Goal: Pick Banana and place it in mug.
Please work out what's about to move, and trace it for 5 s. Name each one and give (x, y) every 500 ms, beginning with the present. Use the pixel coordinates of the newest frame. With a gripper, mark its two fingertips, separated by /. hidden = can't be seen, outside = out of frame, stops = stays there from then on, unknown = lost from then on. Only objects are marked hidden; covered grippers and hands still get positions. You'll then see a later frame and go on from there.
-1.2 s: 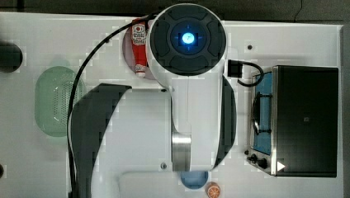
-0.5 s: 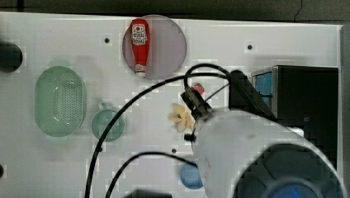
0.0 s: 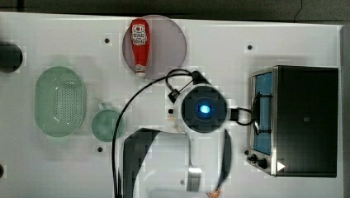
gripper: (199, 124)/(179, 101) (193, 139)/(176, 121) (197, 123)/(182, 106) (193, 128)/(179, 113) (188, 118)/(180, 110) (191, 120)/(183, 111) (196, 118)/(186, 107) (191, 120)/(179, 107) (108, 137)/(97, 126) (85, 138)/(74, 127) (105, 141)/(98, 131)

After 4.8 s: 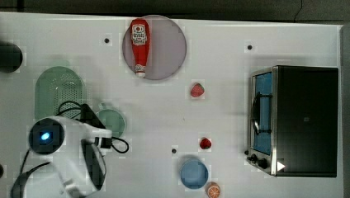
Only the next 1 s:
gripper: (98, 144)/(90, 134) (113, 141)/(103, 125) (114, 134)/(102, 112)

